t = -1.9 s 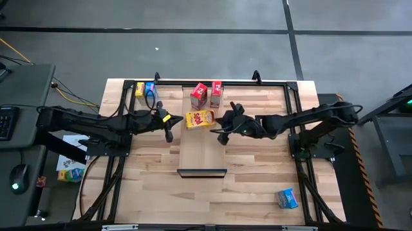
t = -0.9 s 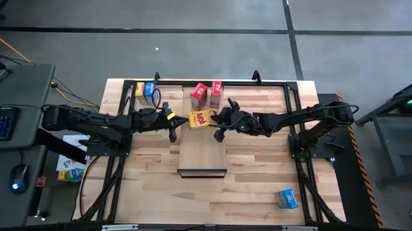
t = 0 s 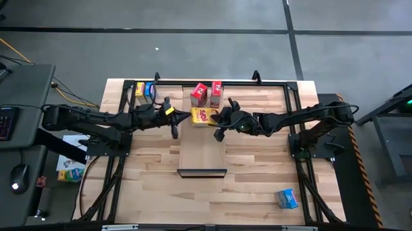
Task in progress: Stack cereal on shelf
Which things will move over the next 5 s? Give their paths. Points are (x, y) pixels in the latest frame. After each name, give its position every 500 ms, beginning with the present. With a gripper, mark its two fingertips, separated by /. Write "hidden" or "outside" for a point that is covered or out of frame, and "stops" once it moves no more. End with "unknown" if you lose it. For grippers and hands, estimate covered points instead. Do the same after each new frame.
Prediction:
yellow cereal box: (205, 117) (204, 117) (203, 119) (203, 121) (204, 122) (205, 122) (205, 123) (206, 122) (207, 121) (209, 120) (217, 118)
robot's left gripper: (191, 114)/(191, 114) (194, 113)/(194, 113) (198, 114)/(198, 114) (202, 117)/(202, 117) (204, 116)/(204, 116) (188, 118)/(188, 118) (189, 128)/(189, 128) (200, 126)/(200, 126) (205, 124)/(205, 124) (207, 125)/(207, 125) (209, 124)/(209, 124)

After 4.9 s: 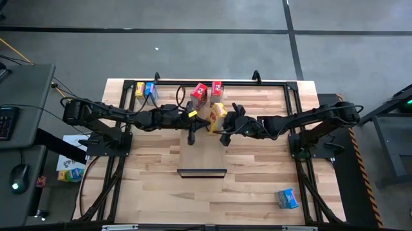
robot's right gripper: (217, 122)/(217, 122) (217, 120)/(217, 120) (219, 119)/(219, 119) (219, 120)/(219, 120) (223, 119)/(224, 118) (219, 129)/(224, 121) (211, 132)/(220, 124) (213, 133)/(223, 127) (212, 136)/(221, 130) stops

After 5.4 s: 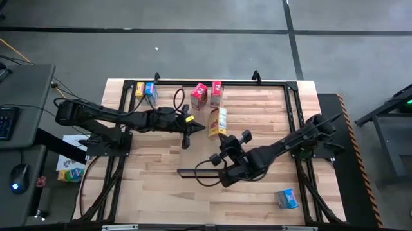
yellow cereal box: (218, 122) (231, 132) (236, 135) (236, 135) (236, 135) (241, 134) (246, 133) (251, 131) (253, 130) stops
robot's left gripper: (204, 128)/(204, 128) (204, 132)/(204, 132) (194, 138)/(194, 138) stops
robot's right gripper: (219, 134)/(219, 133) (229, 136)/(229, 136) (252, 132)/(258, 128) (235, 131)/(243, 128) (235, 134)/(235, 134) (236, 141)/(236, 141) (250, 134)/(250, 134) (248, 131)/(254, 126) (252, 134)/(264, 124) (253, 139)/(265, 131) (255, 137)/(262, 132)

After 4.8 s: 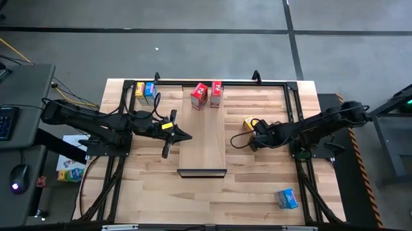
yellow cereal box: (254, 128) (252, 128) (248, 117) (223, 132) (205, 133) (196, 127) (200, 128) (198, 133) (196, 131) (195, 132) (187, 132)
robot's left gripper: (192, 138)/(192, 138) (192, 138)/(192, 138) (193, 131)/(193, 135) (194, 128)/(191, 145) (191, 124)/(188, 142) (190, 123)/(186, 142) (192, 120)/(191, 139) (194, 125)/(191, 143) (198, 127)/(195, 145) (197, 130)/(197, 137) (188, 125)/(188, 131)
robot's right gripper: (254, 138)/(264, 131) (256, 136)/(260, 133) (254, 127)/(258, 123) (228, 141)/(230, 134) (207, 141)/(210, 133) (199, 134)/(201, 127) (197, 139)/(198, 131) (197, 140)/(198, 133) (196, 140)/(198, 134) (197, 142)/(198, 135) (205, 141)/(207, 130)

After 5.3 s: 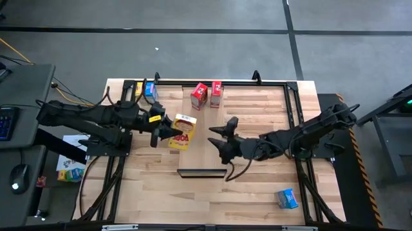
robot's left gripper: (183, 129)/(182, 132) (185, 126)/(185, 128) (183, 132)/(183, 135) (184, 132)/(184, 134) (182, 130)/(181, 132) (181, 133)/(180, 134) (180, 135)/(179, 137) (180, 135)/(179, 137) (180, 135)/(179, 137) (187, 139)/(186, 141) (190, 136)/(190, 138)
robot's right gripper: (208, 137)/(209, 128) (203, 138)/(202, 134) (199, 138)/(197, 134) (197, 132)/(195, 130) (198, 130)/(196, 130) (194, 134)/(193, 135) (193, 141)/(192, 141) (195, 138)/(194, 137) (193, 142)/(192, 138) (192, 143)/(192, 136) (193, 136)/(192, 130)

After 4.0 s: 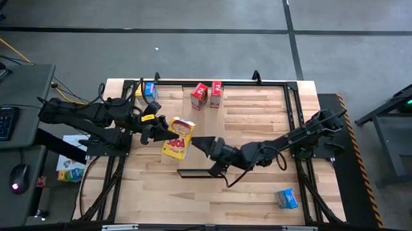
yellow cereal box: (178, 138) (183, 137) (187, 135) (191, 133) (191, 130) (192, 128) (199, 121) (213, 107) (224, 120) (226, 119) (217, 114)
robot's left gripper: (180, 135)/(179, 137) (187, 139)/(186, 141) (190, 136)/(190, 138) (192, 128)/(191, 130) (193, 125)/(191, 130) (188, 121)/(184, 131) (168, 111)/(163, 123) (165, 108)/(163, 120) (175, 115)/(173, 128) (172, 117)/(170, 129) (170, 115)/(169, 127)
robot's right gripper: (193, 142)/(192, 138) (192, 143)/(192, 136) (193, 136)/(192, 130) (194, 132)/(193, 128) (194, 129)/(194, 125) (196, 125)/(196, 122) (202, 114)/(202, 111) (216, 105)/(217, 100) (229, 127)/(230, 120) (223, 124)/(224, 117) (215, 119)/(220, 114)

